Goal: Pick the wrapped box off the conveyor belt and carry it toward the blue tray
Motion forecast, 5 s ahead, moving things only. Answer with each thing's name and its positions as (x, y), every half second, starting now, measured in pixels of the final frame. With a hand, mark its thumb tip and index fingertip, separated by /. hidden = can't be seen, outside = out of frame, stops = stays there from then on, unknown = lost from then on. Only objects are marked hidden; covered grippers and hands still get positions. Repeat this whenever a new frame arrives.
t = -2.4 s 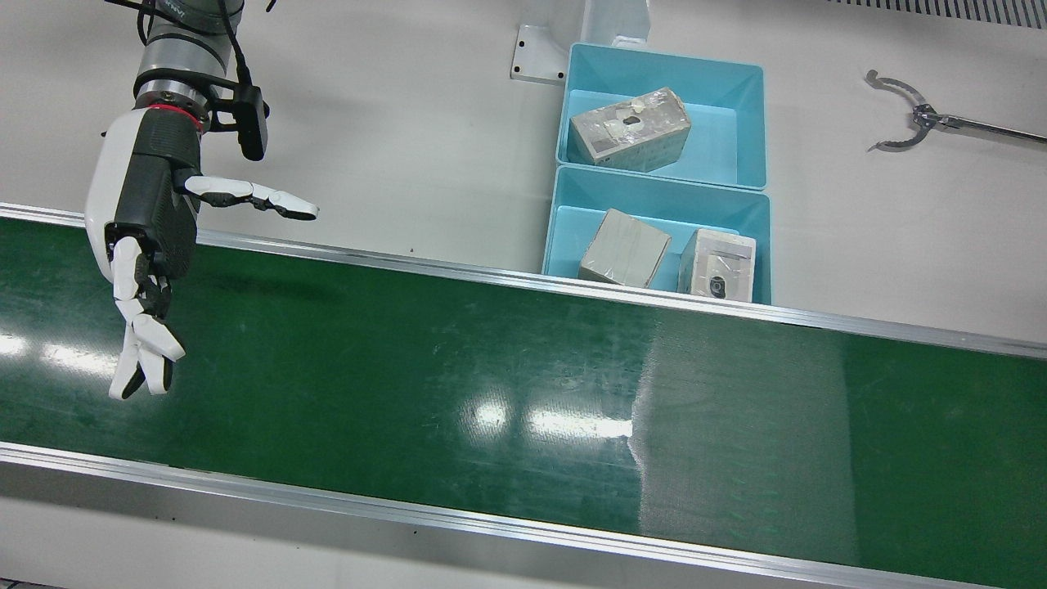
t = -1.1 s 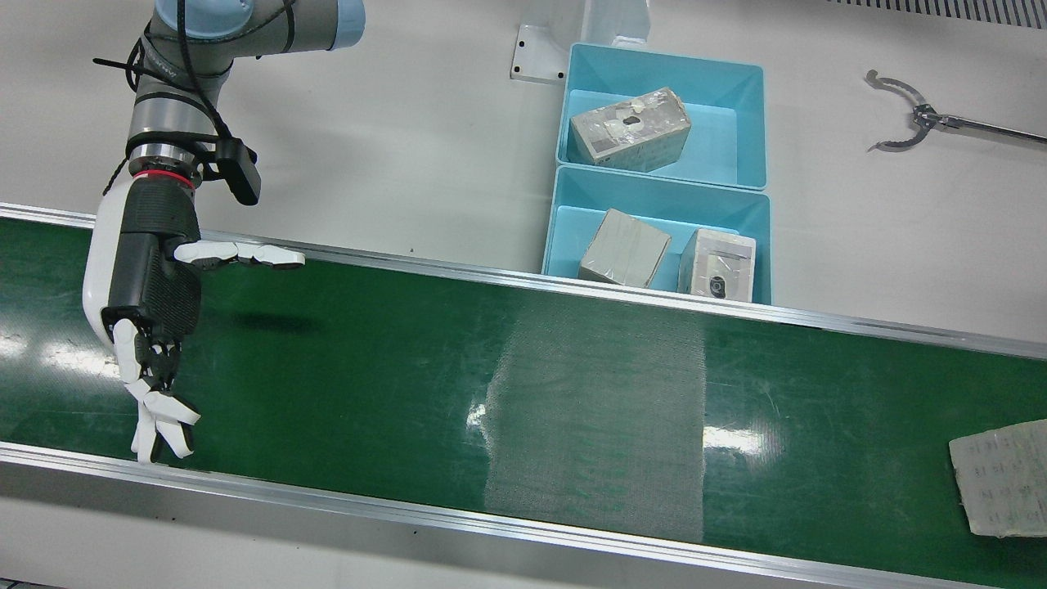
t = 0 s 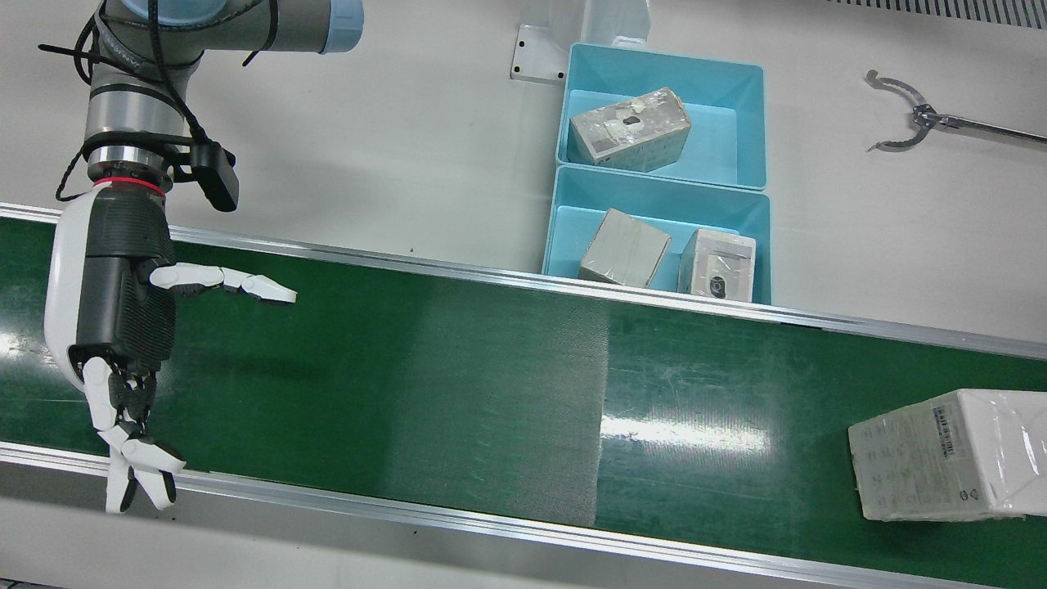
large plastic-wrapped white box: (959, 455) (940, 451) (873, 440) (808, 432) (747, 424) (696, 416) (644, 409) (594, 402) (544, 395) (492, 389) (422, 379)
white five-fingered robot hand: (296, 296)/(183, 465) (296, 293)/(183, 465) (309, 294)/(203, 465) (324, 294)/(223, 461) (337, 294)/(240, 459) (345, 294)/(247, 461) (352, 294)/(254, 463) (355, 297)/(259, 464) (357, 299)/(264, 464) (358, 301)/(269, 465) (360, 305)/(273, 469)

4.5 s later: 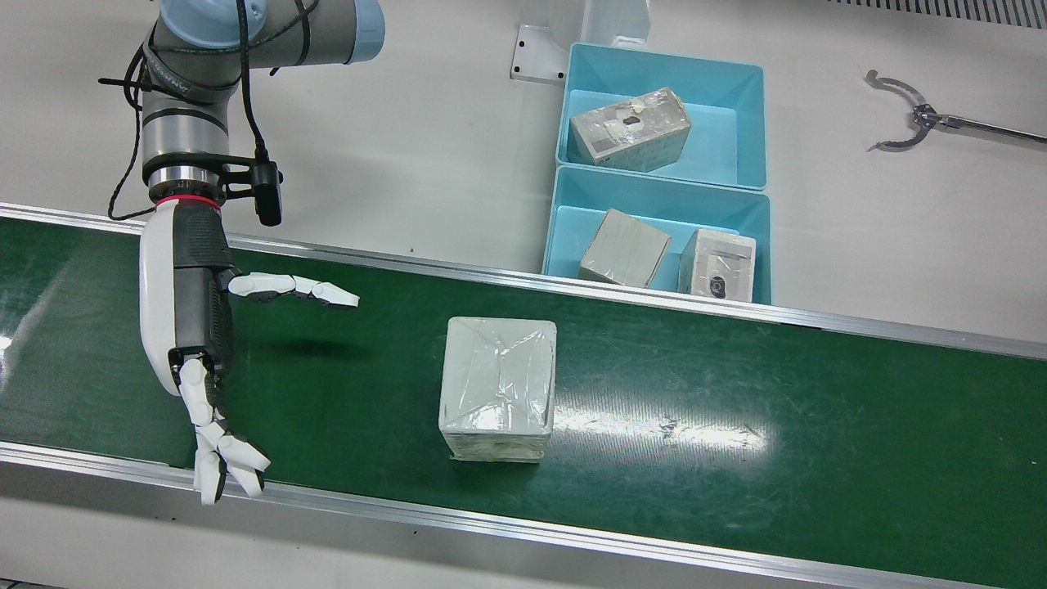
large plastic-wrapped white box: (497, 389) (427, 380) (375, 373) (327, 367) (310, 353) (352, 289) (420, 200) (541, 147) (590, 144) (639, 140) (670, 145)
white five-fingered robot hand: (358, 301)/(268, 465) (360, 305)/(272, 469) (356, 304)/(280, 463) (350, 302)/(288, 455) (338, 289)/(292, 419) (352, 221)/(322, 341) (389, 129)/(372, 249) (510, 85)/(511, 188) (563, 83)/(572, 177) (615, 81)/(633, 166) (654, 78)/(678, 159)

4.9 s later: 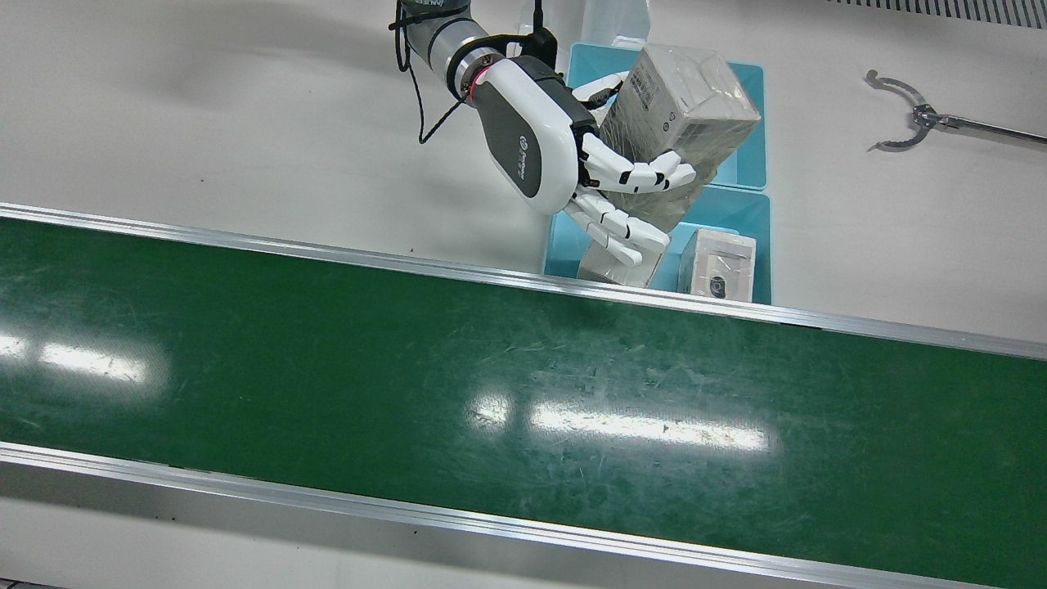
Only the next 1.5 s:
large plastic-wrapped white box: (674, 137) (658, 165) (642, 192) (630, 213)
white five-fingered robot hand: (653, 80)/(677, 159) (656, 73)/(679, 160) (660, 66)/(681, 162) (663, 61)/(682, 164)

